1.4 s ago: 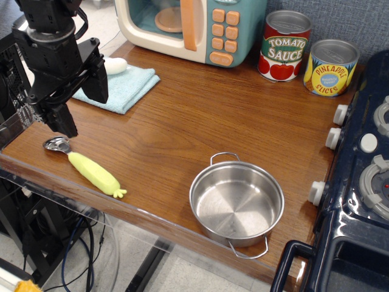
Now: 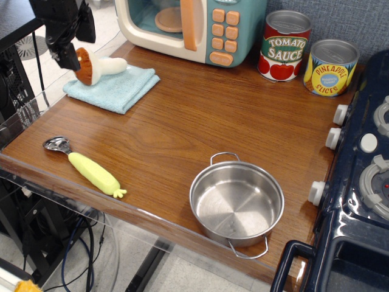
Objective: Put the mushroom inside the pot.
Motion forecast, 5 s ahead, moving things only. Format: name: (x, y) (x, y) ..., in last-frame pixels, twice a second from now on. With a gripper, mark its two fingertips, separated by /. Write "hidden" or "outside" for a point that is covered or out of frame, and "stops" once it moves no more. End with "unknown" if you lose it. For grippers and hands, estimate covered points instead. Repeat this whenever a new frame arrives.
plush mushroom with brown cap: (99, 66) (98, 67) (98, 68) (102, 64) (109, 59) (125, 66) (172, 124) (219, 183) (230, 195) (232, 196) (233, 197)
black robot gripper: (72, 69)/(88, 41) (80, 69)/(92, 51) (86, 69)/(93, 57) (89, 64)/(96, 55) (93, 57)/(101, 48) (105, 63)/(114, 54) (152, 121)/(163, 110) (199, 179)/(211, 166) (210, 191)/(229, 170) (211, 191)/(239, 161) (212, 190)/(246, 155)

